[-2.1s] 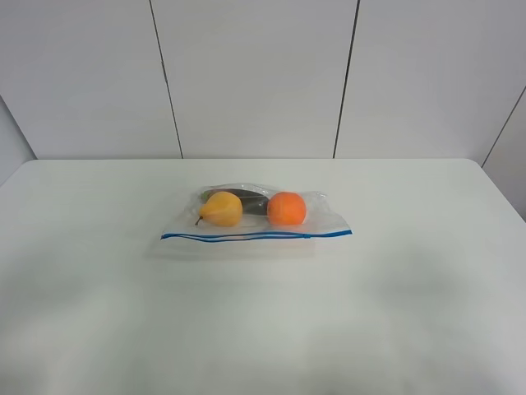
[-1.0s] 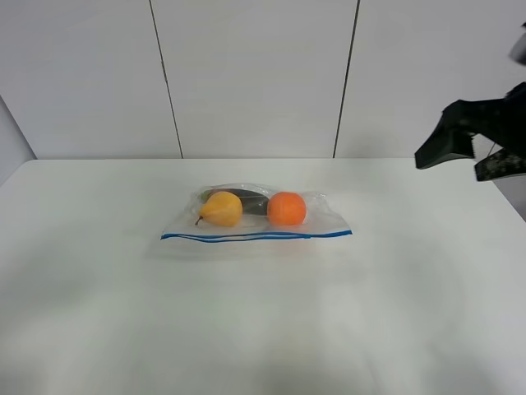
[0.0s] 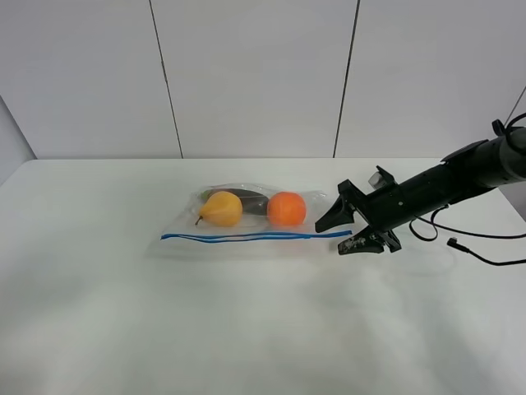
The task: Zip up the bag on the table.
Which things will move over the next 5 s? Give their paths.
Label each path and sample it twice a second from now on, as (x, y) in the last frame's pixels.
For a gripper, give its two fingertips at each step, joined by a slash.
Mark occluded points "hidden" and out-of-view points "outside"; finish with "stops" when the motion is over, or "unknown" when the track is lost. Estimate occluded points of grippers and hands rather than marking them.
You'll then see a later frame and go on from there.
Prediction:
clear blue-zippered bag of produce: (256, 216) (256, 217) (255, 217) (254, 218) (253, 219) (244, 210) stops
left gripper: outside outside outside outside outside outside outside outside outside (141, 157)/(113, 109) (216, 194)/(193, 146)
right gripper: (316, 231)/(339, 253) (321, 234)/(330, 243) (321, 235)/(328, 242) (320, 237)/(326, 244) (320, 237)/(323, 241) (307, 210)/(309, 216) stops

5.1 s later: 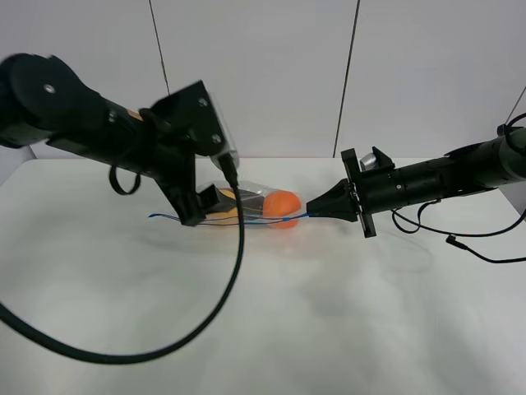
clear blue-zippered bag of produce: (244, 210) (244, 210) (244, 210) (244, 210) (244, 210) (244, 210) (245, 210) (247, 210) (248, 208) (247, 202) (247, 198)
left gripper: (235, 203)/(213, 155) (282, 233)/(264, 192) (298, 232)/(284, 202) (295, 226)/(286, 212) (296, 224)/(288, 214) (294, 221)/(290, 216) (293, 219)/(291, 216) (269, 216)/(267, 214) (239, 212)/(237, 209) (205, 203)/(203, 201) (181, 195)/(179, 191)

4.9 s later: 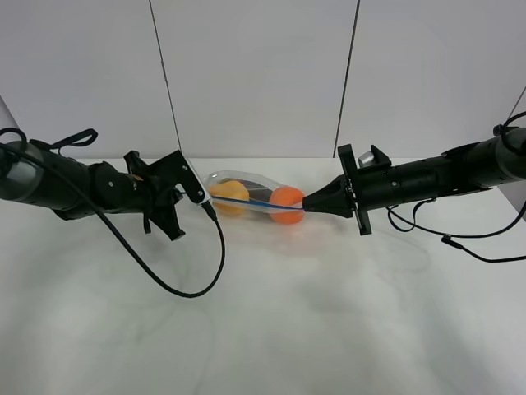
clear blue-zippered bag of produce: (247, 198) (247, 198) (248, 200) (248, 201) (248, 201) (248, 201) (248, 202) (248, 202) (248, 202) (250, 207) (250, 209)
left gripper: (183, 196)/(181, 193) (170, 190)/(167, 186) (159, 197)/(150, 181) (130, 203)/(132, 192) (82, 218)/(128, 209) (39, 243)/(92, 237) (5, 264)/(62, 263) outside outside outside outside
right gripper: (302, 205)/(304, 211) (303, 205)/(304, 211) (306, 208)/(307, 214) (306, 208)/(307, 214) (306, 208)/(307, 214) (305, 208)/(307, 214) (305, 208)/(307, 214) (305, 208)/(307, 214) (305, 208)/(307, 214) (302, 197)/(321, 231) (350, 194)/(392, 207)

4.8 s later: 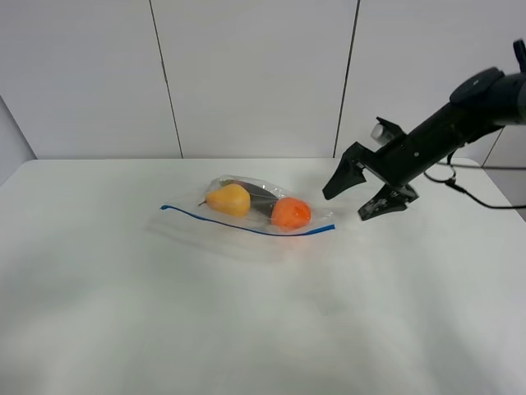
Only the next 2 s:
right gripper: (325, 197)/(361, 218) (377, 191)/(425, 195) (420, 208)/(479, 205) (482, 310)/(524, 309) (523, 338)/(524, 337)

